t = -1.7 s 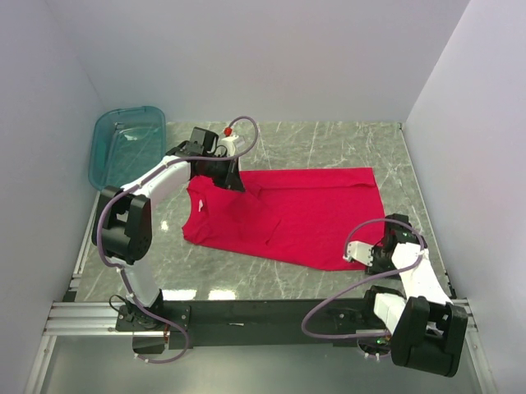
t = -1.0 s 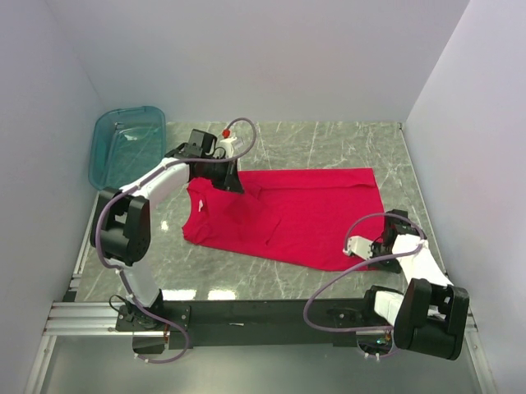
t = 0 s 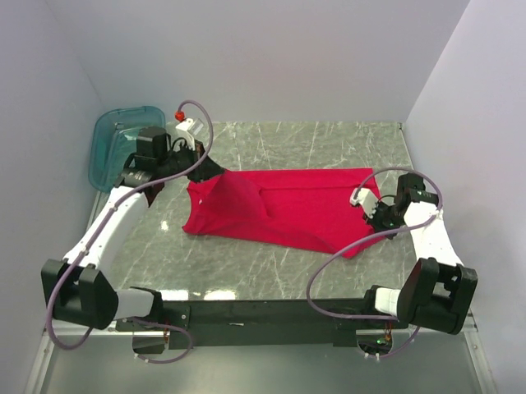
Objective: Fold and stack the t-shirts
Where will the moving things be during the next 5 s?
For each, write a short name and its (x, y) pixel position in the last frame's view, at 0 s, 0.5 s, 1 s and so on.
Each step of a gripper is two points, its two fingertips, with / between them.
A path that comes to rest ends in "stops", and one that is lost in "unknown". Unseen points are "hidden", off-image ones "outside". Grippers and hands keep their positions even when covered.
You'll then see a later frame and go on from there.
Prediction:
robot's left gripper: (224, 170)/(224, 170) (217, 171)/(217, 171) (211, 185)/(211, 185) (206, 183)/(206, 183) (201, 179)/(201, 179) (200, 174)/(200, 174) (200, 174)/(200, 174) (202, 166)/(202, 166) (204, 163)/(204, 163) stops
robot's right gripper: (376, 233)/(376, 233) (375, 231)/(375, 231) (375, 225)/(375, 225) (379, 221)/(379, 221) (384, 218)/(384, 218) (385, 218)/(385, 218) (384, 213)/(384, 213) stops

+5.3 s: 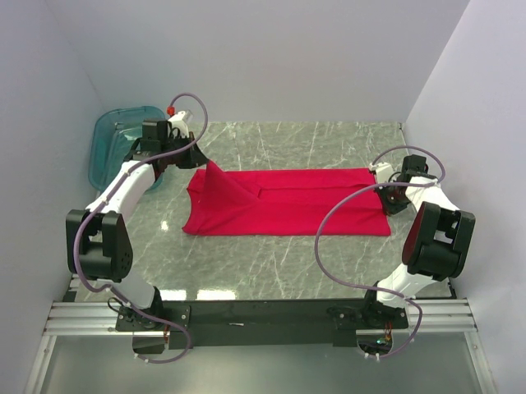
robot's left gripper: (208, 161)/(208, 161) (209, 161)/(209, 161) (212, 163)/(212, 163) (223, 191)/(223, 191) (237, 231)/(238, 231) (225, 209)/(240, 214) (227, 221)/(238, 221) (230, 227)/(236, 227) (237, 220)/(237, 220) (243, 197)/(243, 197) (258, 214)/(260, 215)
robot's right gripper: (385, 213)/(385, 213) (376, 215)/(396, 205) (367, 207)/(388, 197) (360, 209)/(380, 199) (349, 211)/(368, 199) (342, 213)/(359, 200) stops

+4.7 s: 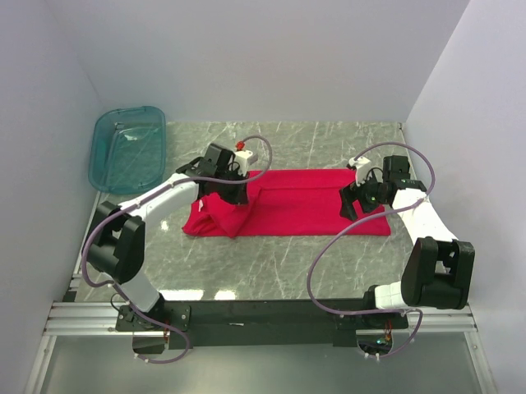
robot's left gripper: (248, 202)/(248, 202) (269, 229)/(274, 233) (235, 209)/(246, 212) (235, 224)/(245, 225) (246, 223)/(252, 223) (240, 212)/(249, 213) (268, 204)/(275, 207) (263, 205)/(273, 208) (261, 226)/(271, 230) stops

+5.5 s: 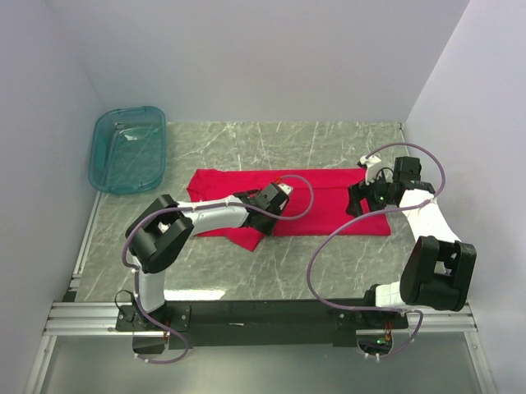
robot's left gripper: (264, 228)/(270, 231) (264, 228)/(266, 229) (265, 229)/(265, 229) (264, 221)/(264, 221) (259, 206)/(259, 206) (254, 189)/(254, 189) (244, 178)/(244, 178) (243, 171)/(243, 171) (242, 167)/(242, 167) (245, 161)/(245, 161) (245, 163)/(245, 163)

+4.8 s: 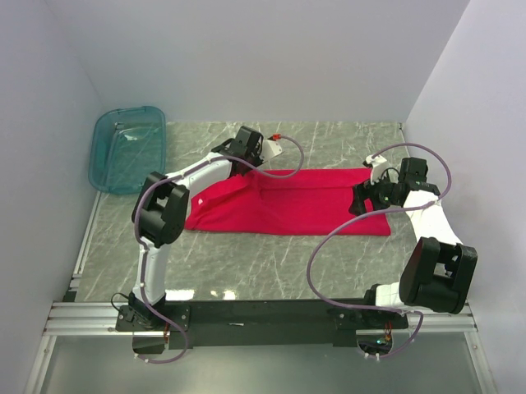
robot's left gripper: (245, 163)/(245, 163) (246, 163)/(246, 163) (226, 133)/(238, 143) (238, 176)/(248, 184) (240, 191)/(244, 195) (228, 166)/(228, 166) (191, 166)/(217, 173) (186, 210)/(203, 204) (186, 210)/(202, 204) (193, 214)/(193, 214) (196, 218)/(196, 218)
robot's right gripper: (350, 210)/(369, 199) (350, 210)/(369, 199) (350, 210)/(369, 199) (350, 210)/(369, 200) (350, 211)/(368, 200) (350, 211)/(368, 200) (350, 211)/(369, 201) (349, 214)/(367, 203) (349, 214)/(367, 203) (352, 214)/(371, 204) (368, 210)/(388, 205)

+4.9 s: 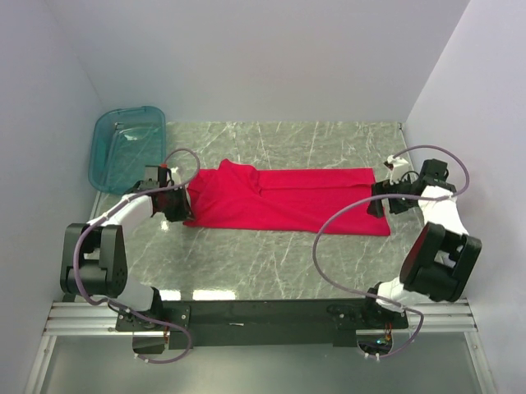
red t-shirt: (287, 199) (287, 200) (284, 201) (279, 203) (278, 204) (278, 204) (278, 204) (278, 204) (278, 204) (277, 210) (277, 219)
robot's left gripper: (195, 218)/(195, 218) (193, 219)/(193, 219) (189, 223)/(189, 223) (178, 228)/(178, 228) (154, 225)/(171, 209) (172, 228)/(185, 217) (175, 232)/(184, 225) (181, 230)/(181, 230) (181, 231)/(181, 231) (179, 230)/(179, 230) (175, 233)/(175, 233)
robot's right gripper: (368, 211)/(389, 204) (372, 202)/(391, 201) (370, 202)/(387, 202) (369, 202)/(386, 202) (367, 199)/(385, 197) (307, 251)/(307, 226) (290, 242)/(289, 225) (284, 241)/(284, 230) (283, 238)/(283, 233) (282, 232)/(282, 232) (280, 254)/(280, 254)

